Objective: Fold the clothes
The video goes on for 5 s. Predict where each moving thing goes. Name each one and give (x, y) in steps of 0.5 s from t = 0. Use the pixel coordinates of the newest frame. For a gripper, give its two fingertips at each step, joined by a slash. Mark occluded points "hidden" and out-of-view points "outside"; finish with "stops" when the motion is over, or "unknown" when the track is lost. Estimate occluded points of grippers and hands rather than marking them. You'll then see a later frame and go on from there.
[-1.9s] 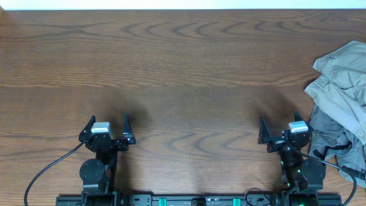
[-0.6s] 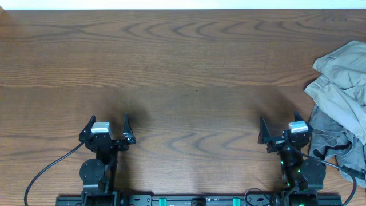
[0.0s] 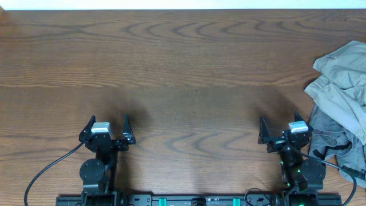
robot's left gripper: (97, 116)/(128, 115) (97, 116)/(128, 115) (97, 116)/(128, 115) (97, 116)/(128, 115) (97, 116)/(127, 115) (104, 114)/(134, 116) (104, 114)/(134, 116) (102, 112)/(132, 114) (99, 91)/(130, 90) (101, 93)/(131, 92) (92, 87)/(125, 85)
robot's right gripper: (261, 117)/(293, 112) (261, 117)/(293, 112) (261, 117)/(293, 112) (261, 117)/(293, 112) (261, 117)/(293, 112) (263, 117)/(295, 113) (263, 116)/(295, 112) (255, 118)/(287, 105) (250, 105)/(276, 96) (241, 76)/(261, 75) (271, 48)/(294, 54)

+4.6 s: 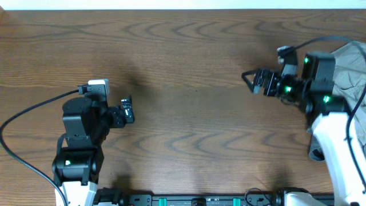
khaki shorts: (347, 87) (347, 87) (347, 87) (347, 88) (340, 89) (276, 84) (226, 85) (216, 93) (216, 93) (191, 100) (172, 106)
dark grey garment: (350, 120) (350, 120) (350, 120) (348, 119) (346, 117) (343, 115) stops
robot's left gripper: (100, 98)/(131, 97) (94, 86)/(126, 85) (103, 87)/(134, 87) (103, 87)/(134, 87) (103, 85)/(134, 85) (96, 81)/(128, 80) (94, 81)/(126, 80) (110, 97)/(138, 94) (132, 117)/(147, 113) (118, 119)/(119, 119) (88, 121)/(88, 120)
robot's right gripper: (245, 74)/(267, 77) (280, 51)/(303, 61) (294, 73)/(315, 87) (311, 91)/(314, 93) (313, 34)/(313, 34) (200, 43)/(200, 43) (153, 77)/(161, 72) (223, 50)/(240, 52) (235, 53)/(253, 56) (235, 53)/(254, 56) (222, 85)/(237, 84)

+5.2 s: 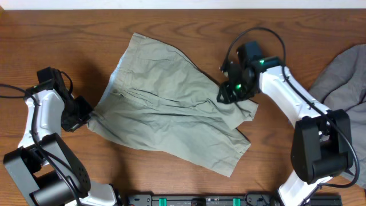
khaki shorts: (170, 106) (173, 104) (171, 104) (170, 105) (171, 105) (172, 105) (172, 105) (172, 105) (172, 105) (172, 105) (178, 105)
robot's right gripper: (219, 101)/(224, 100) (246, 48)/(247, 48) (247, 64)/(266, 66) (245, 81)/(254, 83) (249, 88)/(249, 88) (262, 100)/(268, 103) (255, 71)/(267, 77) (265, 52)/(265, 52) (252, 71)/(259, 75) (248, 70)/(249, 71) (271, 81)/(271, 81)

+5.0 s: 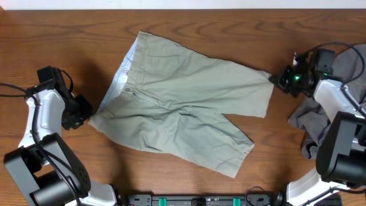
khaki shorts: (178, 105) (178, 105) (178, 105) (178, 105) (177, 105) (172, 105) (165, 105) (158, 105) (153, 105) (149, 105) (149, 105)
robot's left gripper: (84, 122)/(91, 116) (93, 108)/(100, 103) (119, 81)/(129, 80) (120, 88)/(129, 88) (125, 90)/(125, 90) (101, 72)/(102, 72) (101, 92)/(102, 92) (96, 96)/(96, 96) (87, 95)/(87, 95) stops
robot's right gripper: (271, 81)/(271, 81) (276, 73)/(285, 78) (258, 82)/(265, 85) (255, 83)/(263, 87) (255, 84)/(262, 88) (255, 84)/(262, 88) (240, 94)/(247, 97) (240, 104)/(240, 104) (252, 77)/(258, 79) (230, 69)/(235, 70) (241, 48)/(241, 48)

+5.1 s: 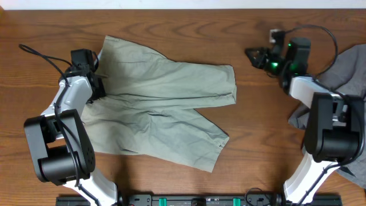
khaki shorts: (149, 105) (149, 105) (149, 105) (149, 105) (162, 102) (181, 96) stops
robot's left gripper: (87, 95)/(88, 95) (67, 89)/(85, 83) (64, 95)/(85, 85) (64, 95)/(86, 86) (63, 94)/(86, 83) (80, 104)/(102, 95) (111, 122)/(122, 117) (126, 120)/(127, 119) (95, 113)/(96, 113) (95, 113)/(99, 110) (110, 112)/(115, 110)
robot's right gripper: (245, 51)/(246, 52) (230, 87)/(235, 90) (216, 118)/(224, 114) (215, 141)/(219, 138) (237, 107)/(237, 107) (252, 80)/(252, 80) (252, 79)/(252, 79) (252, 80)/(252, 80) (258, 87)/(258, 87) (253, 100)/(262, 102) (247, 106)/(247, 106)

